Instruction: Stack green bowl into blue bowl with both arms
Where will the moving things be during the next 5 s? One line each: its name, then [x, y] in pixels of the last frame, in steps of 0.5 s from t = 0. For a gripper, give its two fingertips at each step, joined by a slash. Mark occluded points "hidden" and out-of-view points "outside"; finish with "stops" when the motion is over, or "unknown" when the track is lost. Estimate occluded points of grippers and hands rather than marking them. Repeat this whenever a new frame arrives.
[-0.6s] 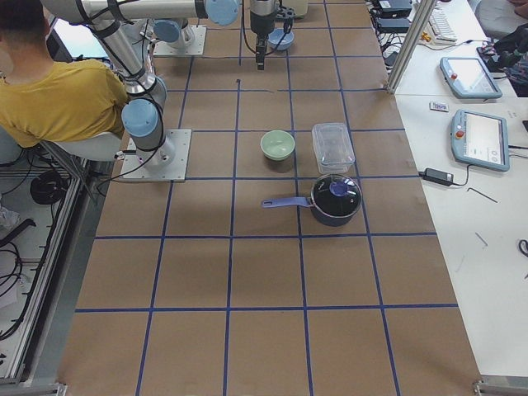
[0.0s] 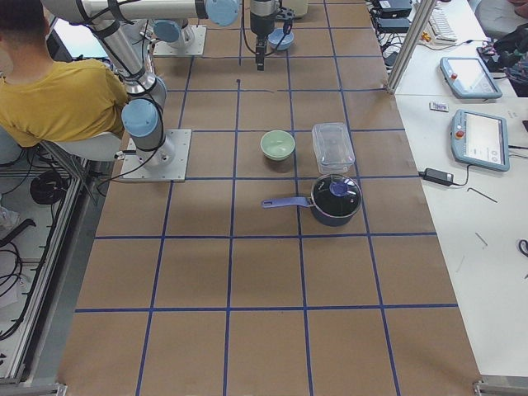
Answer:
green bowl: [277, 145] [277, 145] [277, 145] [277, 145] [277, 145] [277, 145] [277, 145] [277, 145] [277, 145] [281, 143] [289, 138]
left gripper: [261, 70]/[261, 66] [261, 71]/[261, 67] [263, 72]/[263, 68] [266, 72]/[266, 68] [270, 72]/[270, 68] [279, 84]/[279, 80] [288, 102]/[289, 98] [290, 118]/[292, 114] [289, 134]/[291, 130] [290, 139]/[292, 136] [294, 132]/[296, 128]
right gripper: [285, 35]/[288, 31] [286, 36]/[288, 32] [286, 36]/[289, 33] [285, 36]/[288, 33] [285, 36]/[287, 32] [283, 35]/[286, 32] [282, 33]/[284, 31] [282, 32]/[283, 30] [283, 32]/[284, 29] [284, 36]/[286, 34] [287, 47]/[288, 45]

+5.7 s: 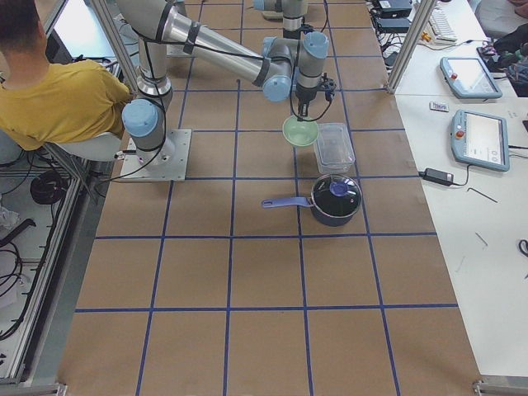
green bowl: [300, 131] [303, 115] [307, 99] [308, 85] [302, 80] [297, 75] [297, 77] stops
left gripper: [300, 120]/[302, 118] [304, 105]/[305, 103] [307, 90]/[308, 88] [309, 77]/[310, 74] [304, 71]/[304, 69] [299, 67]/[300, 64] [304, 68]/[305, 65] [309, 69]/[310, 65] [309, 73]/[310, 69] [297, 85]/[298, 81] [287, 81]/[288, 77]

